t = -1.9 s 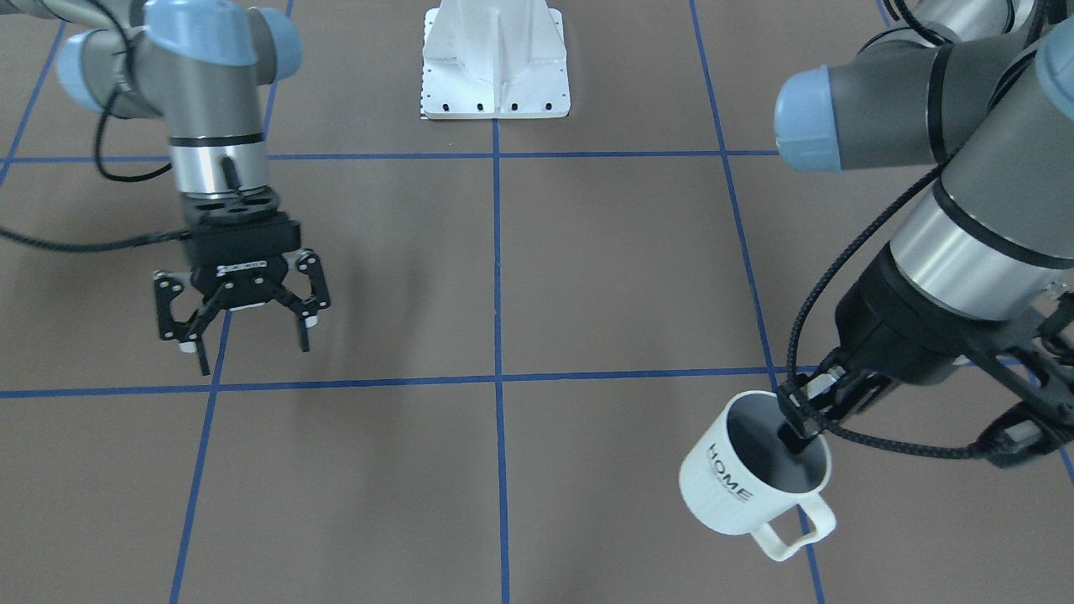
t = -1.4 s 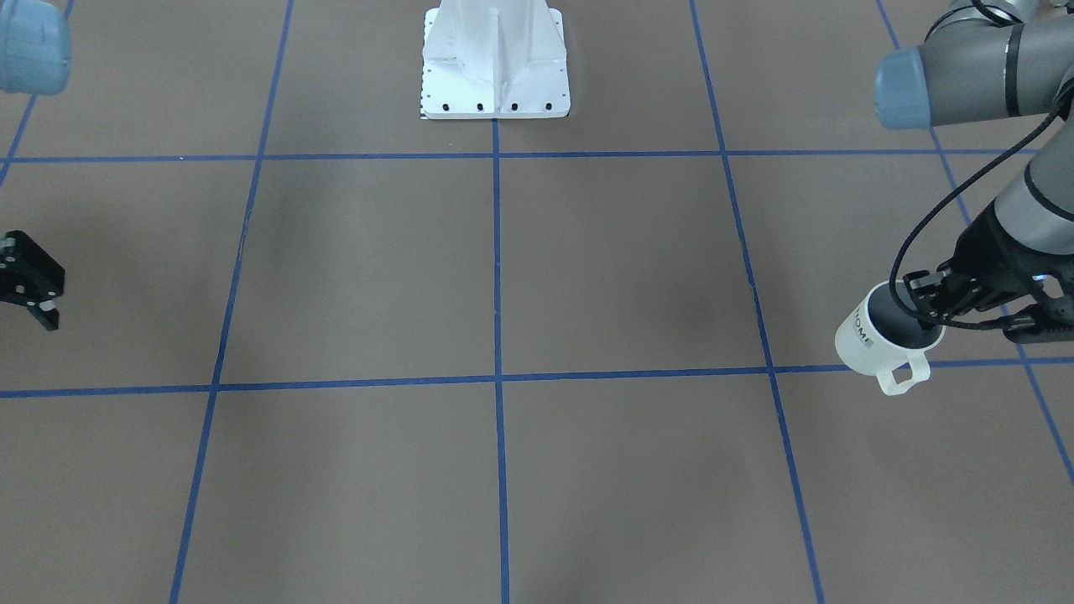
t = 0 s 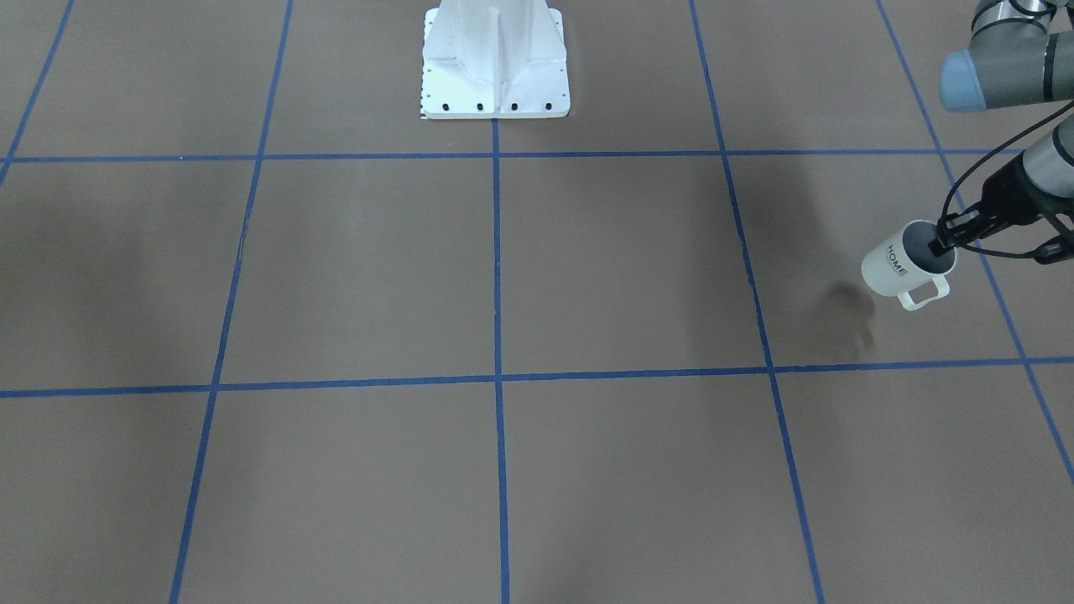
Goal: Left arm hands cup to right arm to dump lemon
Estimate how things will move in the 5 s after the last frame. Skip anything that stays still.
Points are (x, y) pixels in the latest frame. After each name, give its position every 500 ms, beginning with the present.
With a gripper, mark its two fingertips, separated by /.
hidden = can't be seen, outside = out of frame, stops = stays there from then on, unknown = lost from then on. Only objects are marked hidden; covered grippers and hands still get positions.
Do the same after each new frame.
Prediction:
white HOME mug: (908, 263) (896, 262) (885, 261) (876, 260) stops
robot's left gripper: (914, 247)/(912, 248) (891, 245)/(888, 246) (913, 231)/(885, 237) (965, 227)/(912, 233) outside/(1036, 241) outside stops

